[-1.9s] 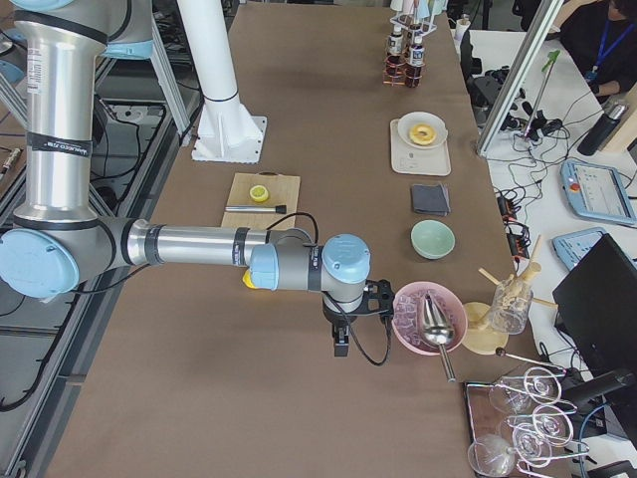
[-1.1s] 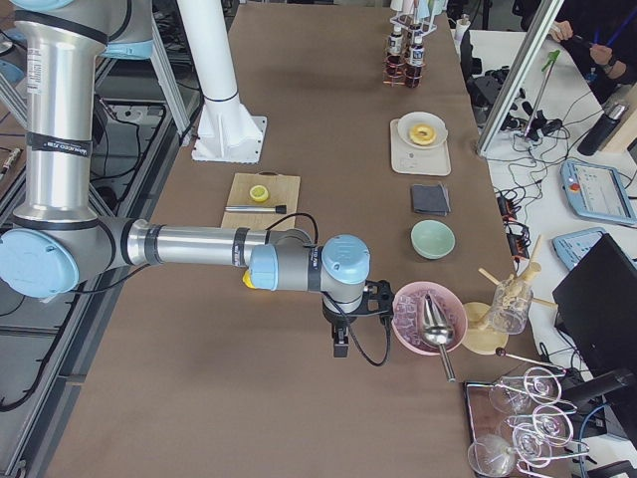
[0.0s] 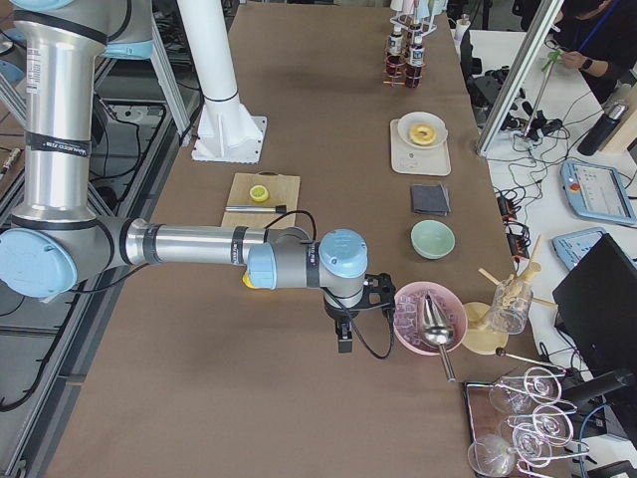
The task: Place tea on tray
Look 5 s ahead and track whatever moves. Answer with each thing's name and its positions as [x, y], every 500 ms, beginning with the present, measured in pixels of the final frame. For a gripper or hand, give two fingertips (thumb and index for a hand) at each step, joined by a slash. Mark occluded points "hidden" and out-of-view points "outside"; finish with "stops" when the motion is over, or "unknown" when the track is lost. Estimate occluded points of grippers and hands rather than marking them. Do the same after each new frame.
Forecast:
robot's left gripper: outside outside outside [390, 2]/[388, 9] [392, 10]/[391, 19] [392, 26]/[391, 34] [394, 28]/[393, 35] [399, 25]/[398, 32] stops
robot's right gripper: [341, 310]/[344, 345] [358, 290]/[366, 325] [372, 272]/[384, 303] [371, 269]/[382, 300] [373, 261]/[383, 291] stops

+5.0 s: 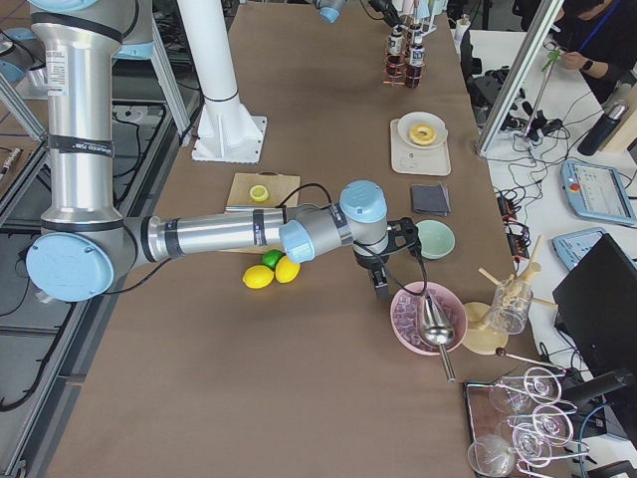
tea bottle with white cap: [394, 54] [397, 43] [399, 32] [394, 20] hidden hidden hidden hidden hidden [346, 123] [346, 123]
robot's left gripper: [401, 27]/[400, 33] [401, 27]/[401, 30] [404, 12]/[404, 15] outside outside [385, 34]/[383, 37] [371, 69]/[370, 73] [361, 89]/[360, 93] [353, 95]/[351, 100] [353, 91]/[349, 101] [353, 73]/[348, 86]
robot's right gripper: [372, 263]/[381, 293] [372, 263]/[381, 293] [372, 262]/[382, 293] [373, 261]/[382, 291] [375, 249]/[386, 278] [384, 185]/[396, 209] [381, 141]/[391, 162] [377, 133]/[387, 153] [377, 132]/[386, 152] [377, 132]/[386, 152] [377, 125]/[386, 145]

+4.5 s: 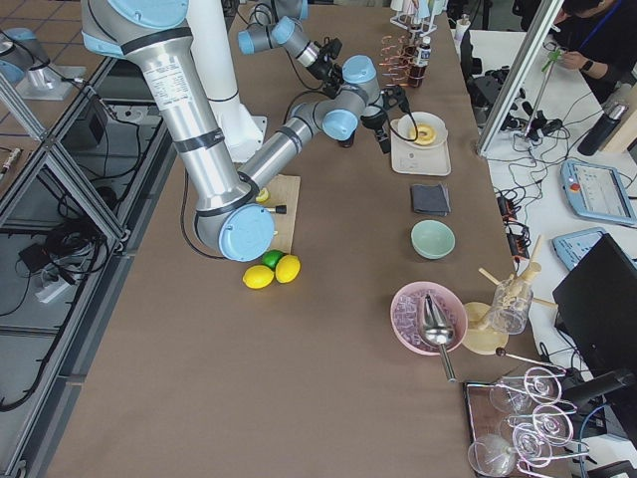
hand on the left: outside outside outside outside outside outside outside outside [575, 18]/[570, 24] [581, 15]/[577, 21] [587, 11]/[585, 18]
hand on the right: [563, 54]/[558, 58] [563, 54]/[558, 58] [563, 54]/[558, 58] [563, 54]/[558, 58] [564, 54]/[560, 57] [565, 54]/[561, 57] [570, 53]/[566, 56] [577, 52]/[573, 55] [584, 51]/[580, 55] stops
robot's left gripper: [353, 90]/[349, 101] [353, 73]/[348, 85] [361, 50]/[357, 59] [364, 29]/[361, 40] outside/[358, 8] outside/[358, 0] stops
robot's right gripper: [377, 132]/[386, 152] [377, 124]/[386, 145] [372, 99]/[379, 119] [359, 80]/[366, 99] [347, 78]/[354, 94] [346, 91]/[352, 105] [348, 94]/[353, 106] [348, 94]/[353, 106] [348, 96]/[353, 106] [350, 98]/[353, 104] [361, 93]/[363, 97]

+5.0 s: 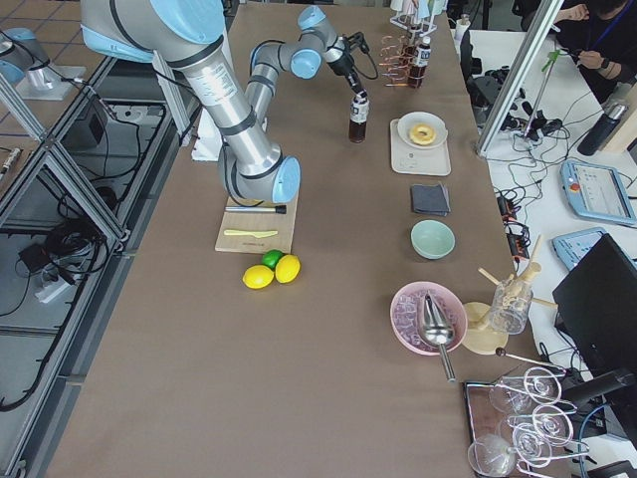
tea bottle with white cap: [358, 118] [385, 127] [411, 136] [425, 142] [429, 145] stops
hand on the left: [587, 11]/[585, 18] [576, 23]/[573, 29] [564, 34]/[561, 40] [563, 37]/[560, 42] [567, 36]/[563, 41] [563, 36]/[560, 42] stops
hand on the right: [583, 52]/[579, 56] [581, 51]/[576, 55] [578, 51]/[573, 55] [589, 48]/[584, 52] [600, 42]/[595, 46] [594, 33]/[589, 33] [588, 24]/[582, 20] stops
robot's left gripper: outside outside/[355, 0] outside outside outside outside outside outside outside stops
robot's right gripper: [362, 92]/[364, 97] [395, 94]/[398, 99] [423, 108]/[426, 113] [438, 116]/[441, 121] [440, 118]/[443, 124] [441, 116]/[445, 125] [450, 102]/[456, 120] [452, 126]/[456, 149] [406, 228]/[412, 255] [362, 302]/[364, 336] [353, 314]/[353, 348]

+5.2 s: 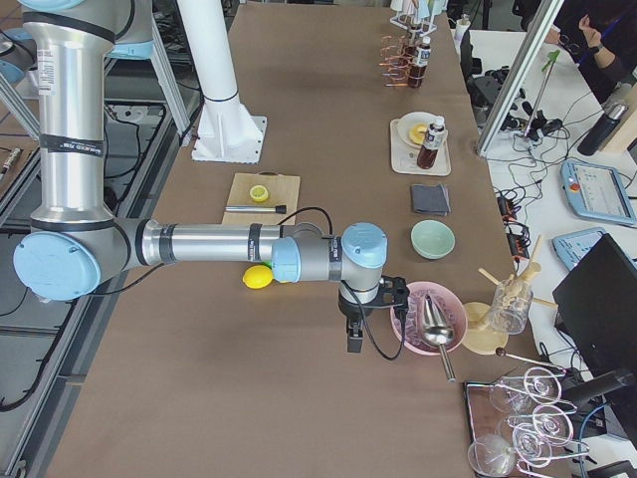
hand on the left: [560, 37]/[556, 43] [560, 37]/[556, 43] [560, 37]/[556, 43] [560, 37]/[556, 43] [560, 37]/[556, 43] [561, 36]/[557, 42] [566, 32]/[562, 38] [570, 29]/[565, 35] outside outside outside
hand on the right: [587, 21]/[585, 16] [589, 21]/[587, 16] [590, 22]/[588, 16] [591, 23]/[588, 17] [592, 23]/[589, 18] [595, 25]/[591, 21] [601, 32]/[597, 32] [606, 38]/[601, 42] outside outside outside

